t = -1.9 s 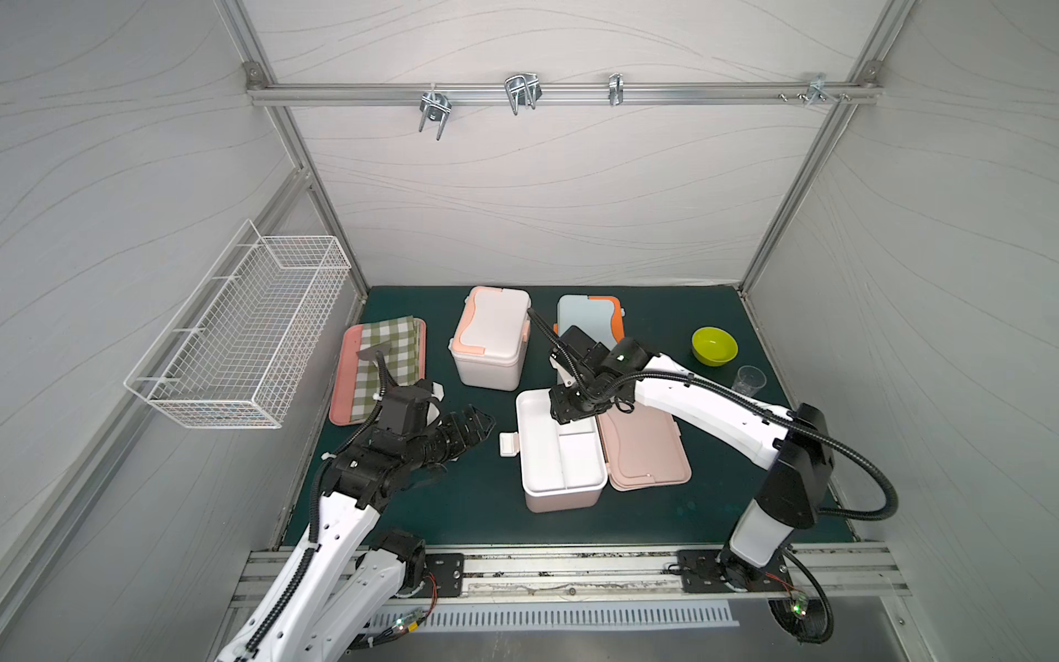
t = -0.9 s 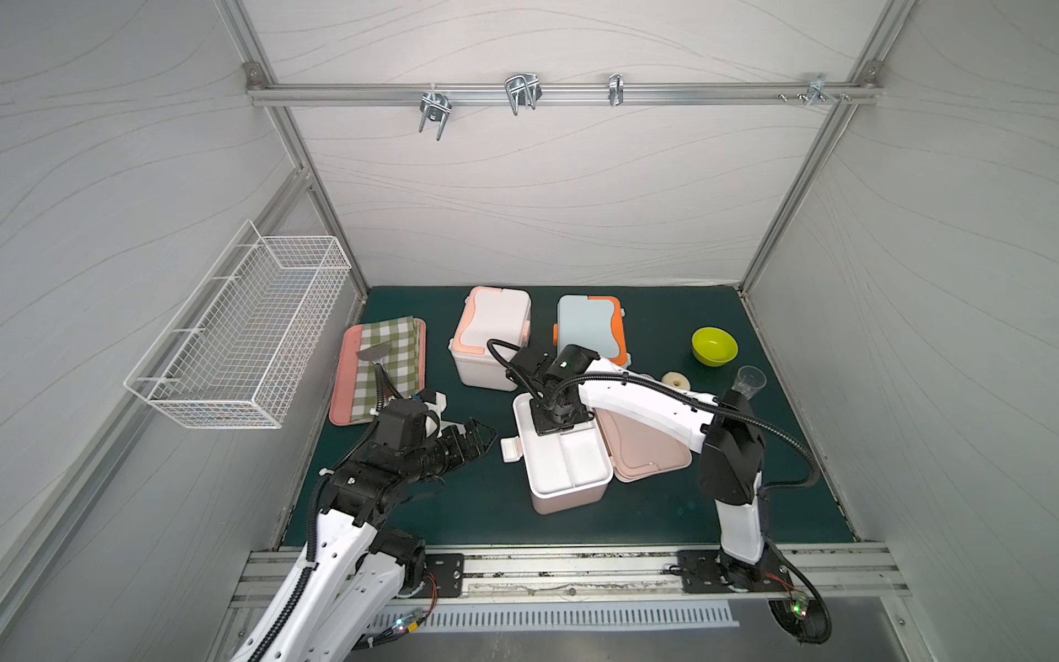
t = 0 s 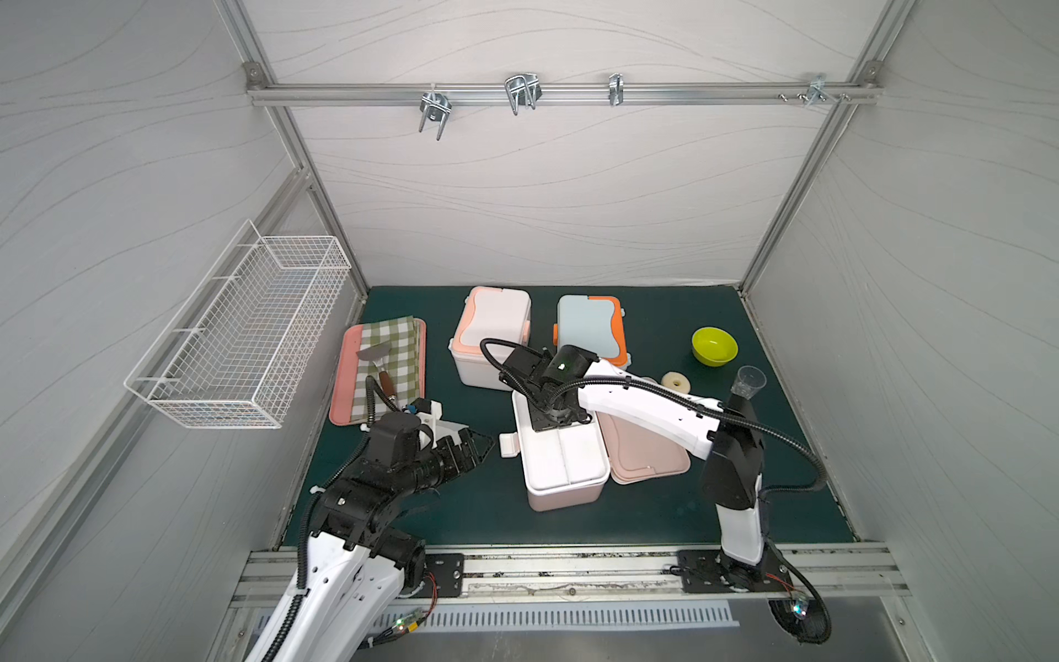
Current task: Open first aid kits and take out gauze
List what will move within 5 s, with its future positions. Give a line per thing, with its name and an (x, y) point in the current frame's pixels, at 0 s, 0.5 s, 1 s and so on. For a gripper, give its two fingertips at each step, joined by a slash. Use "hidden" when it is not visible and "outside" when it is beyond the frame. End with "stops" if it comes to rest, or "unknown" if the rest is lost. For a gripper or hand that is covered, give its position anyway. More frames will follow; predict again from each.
white divided tray: (561, 439) (591, 414) (726, 397) (667, 411) (607, 425) (569, 435) stops
left gripper: (487, 450)/(473, 429) (473, 444)/(483, 419) (458, 453)/(467, 424) (456, 457)/(465, 426) stops
right gripper: (543, 425)/(558, 424) (587, 399)/(596, 415) (728, 384)/(731, 417) (660, 396)/(667, 418) (592, 408)/(603, 420) (549, 418)/(563, 421) (544, 423)/(558, 423) (539, 424)/(555, 423) (538, 424)/(554, 422) stops

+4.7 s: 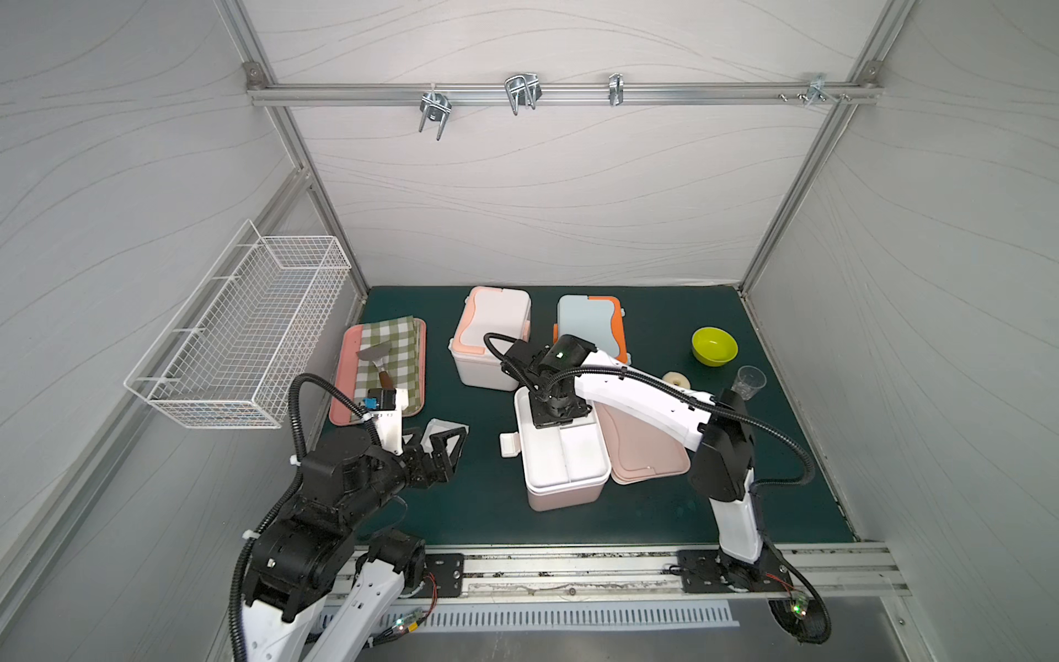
pink first aid box with hinged lid: (597, 442) (597, 442) (597, 442) (597, 442) (597, 442) (597, 442) (596, 440) (594, 436) (585, 439) (579, 440) (574, 442)
left gripper: (453, 463)/(463, 430) (454, 463)/(463, 429) (455, 462)/(463, 429) (473, 444)/(482, 417) (556, 457)/(566, 425) (583, 462)/(594, 430) (589, 462)/(597, 431) (592, 463)/(597, 433) (604, 458)/(608, 428) (580, 457)/(585, 427) (530, 463)/(534, 432)
right gripper: (538, 420)/(559, 422) (535, 413)/(549, 425) (533, 405)/(539, 429) (584, 391)/(592, 410) (677, 379)/(690, 405) (660, 396)/(684, 425) (649, 401)/(676, 428) (647, 394)/(673, 420) (630, 399)/(653, 420) (609, 400)/(633, 418) (577, 417)/(594, 430)

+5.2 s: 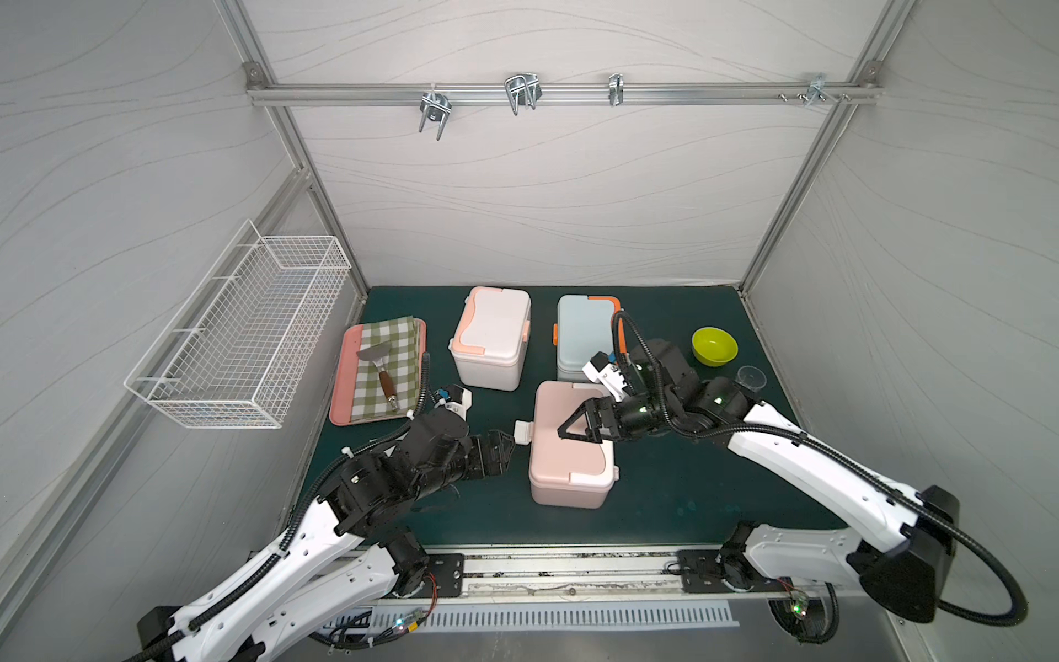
pink first aid box with hinged lid: (572, 444) (572, 444) (579, 444) (592, 445) stops
left gripper: (508, 467)/(511, 435) (519, 474)/(524, 445) (561, 474)/(561, 447) (568, 479)/(567, 453) (548, 461)/(550, 441) (547, 437)/(546, 421) (564, 425)/(556, 410) (569, 422)/(558, 407) (566, 424)/(556, 409) (563, 429)/(555, 414) (560, 436)/(557, 420)
right gripper: (559, 429)/(572, 439) (597, 409)/(611, 422) (608, 413)/(624, 427) (599, 423)/(616, 439) (593, 430)/(607, 449) (595, 434)/(607, 455) (596, 435)/(608, 457) (596, 435)/(607, 457) (596, 435)/(607, 457) (601, 435)/(613, 455) (611, 434)/(622, 452)

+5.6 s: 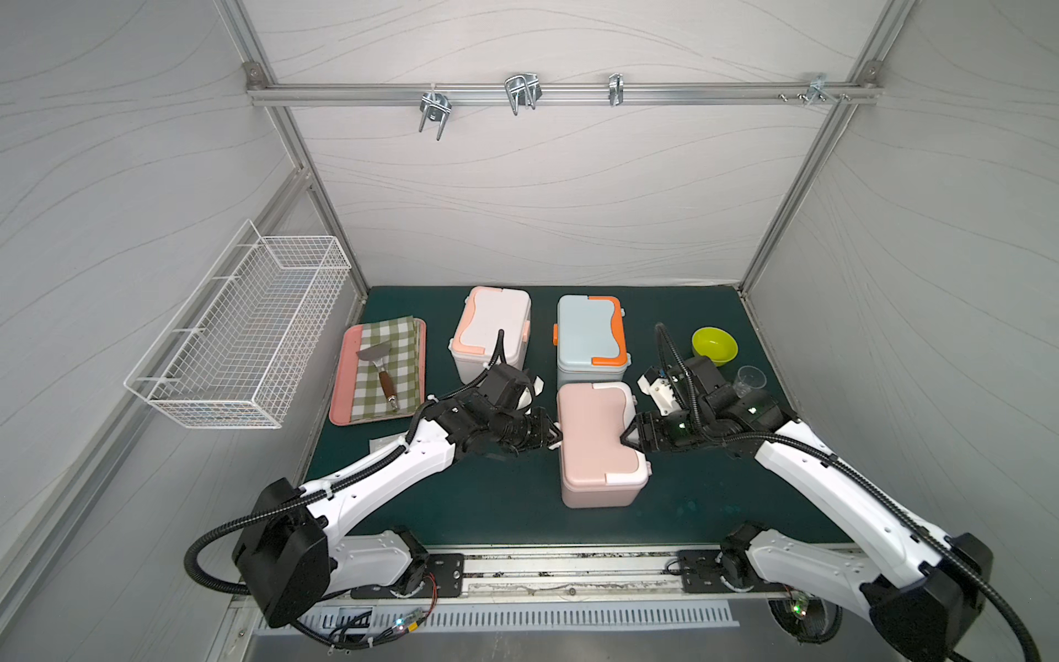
left gripper: (558, 444)/(559, 427) (560, 444)/(561, 428) (562, 442)/(564, 427) (566, 438)/(567, 423) (571, 435)/(569, 420) (570, 431)/(571, 417) (570, 426)/(574, 413) (569, 422)/(576, 409) (570, 434)/(582, 415) (555, 434)/(570, 413) (544, 437)/(557, 414)

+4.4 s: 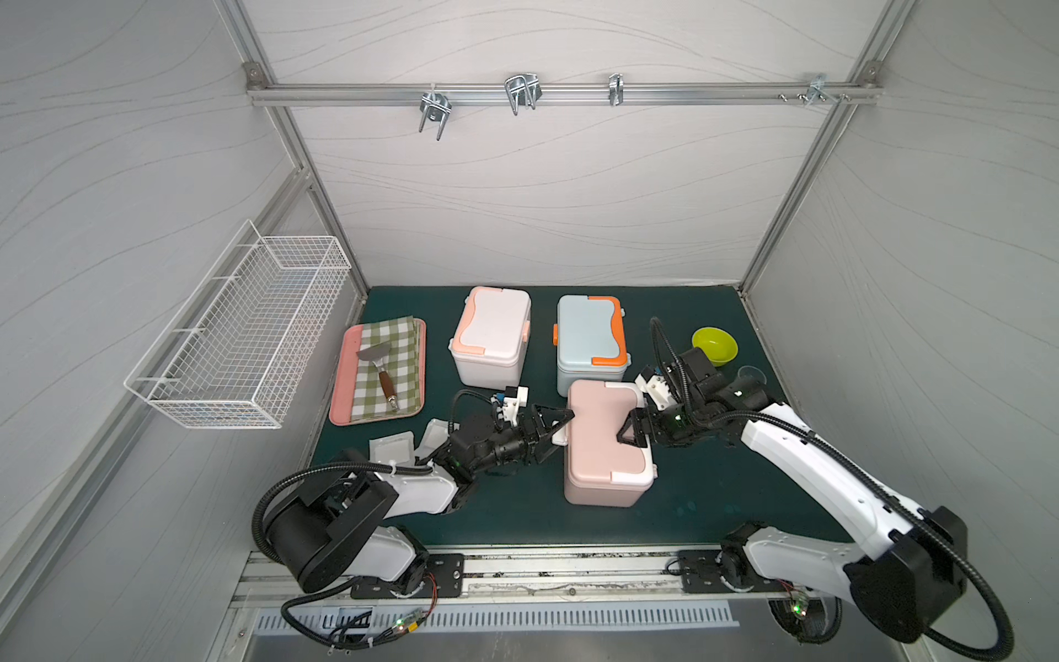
pink first aid box with hinged lid: (609, 444) (604, 442) (604, 442) (604, 442) (604, 442) (604, 442) (606, 442) (609, 442) (612, 442) (634, 445) (647, 444)
left gripper: (558, 434)/(572, 414) (544, 437)/(558, 412) (544, 439)/(553, 423) (550, 438)/(554, 424) (556, 438)/(559, 423) (558, 439)/(561, 424) (564, 437)/(566, 420) (575, 435)/(575, 415) (586, 432)/(584, 409) (609, 435)/(604, 412) (616, 425)/(614, 404)
right gripper: (619, 432)/(630, 445) (616, 430)/(629, 444) (608, 429)/(622, 442) (605, 429)/(618, 442) (603, 429)/(616, 442) (602, 429)/(616, 442) (607, 429)/(621, 443) (616, 431)/(629, 444) (624, 432)/(637, 445) (650, 414)/(660, 432) (652, 414)/(664, 434)

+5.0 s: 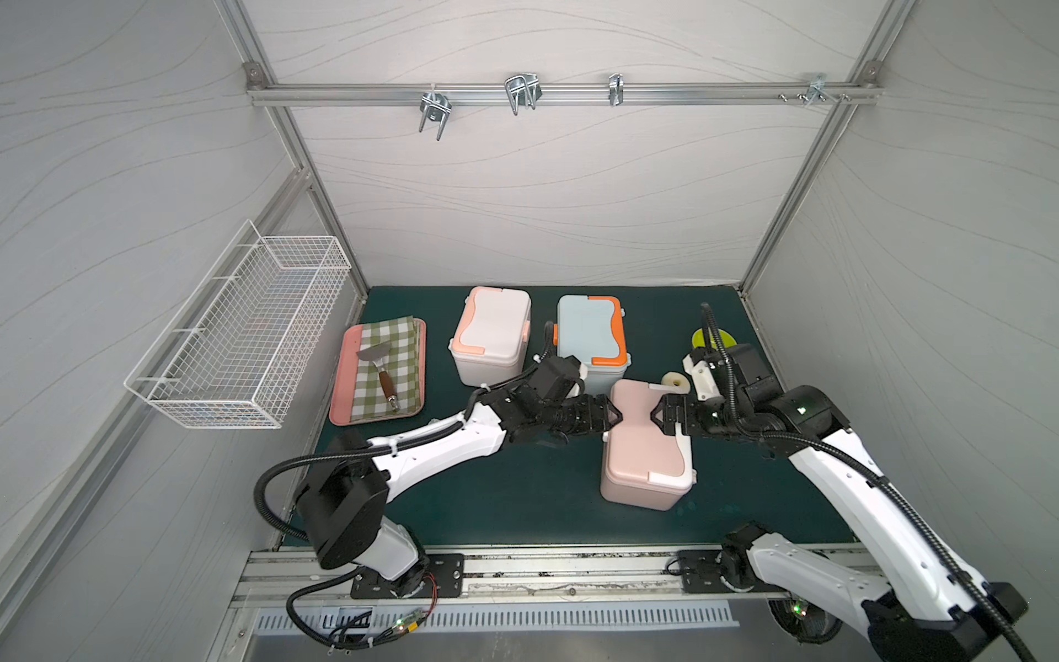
pink first aid box with hinged lid: (647, 444) (656, 445) (676, 445) (731, 438) (760, 437) stops
light blue first aid box with orange handle: (591, 346) (591, 346) (591, 346) (591, 346) (591, 346) (591, 346) (591, 346) (593, 348) (595, 361) stops
left gripper: (616, 425)/(614, 404) (562, 432)/(562, 408) (520, 437)/(522, 412) (522, 437)/(524, 414) (527, 436)/(527, 414) (553, 384)/(550, 362) (577, 342)/(572, 319) (591, 348)/(585, 324) (606, 383)/(600, 360) (596, 386)/(590, 363) (577, 358)/(572, 335)
right gripper: (652, 414)/(664, 434) (609, 421)/(618, 446) (589, 423)/(594, 452) (653, 408)/(654, 433) (685, 403)/(687, 422) (657, 367)/(667, 385) (624, 334)/(642, 351) (611, 337)/(632, 351) (612, 369)/(629, 385) (624, 379)/(639, 395) (632, 355)/(651, 372)

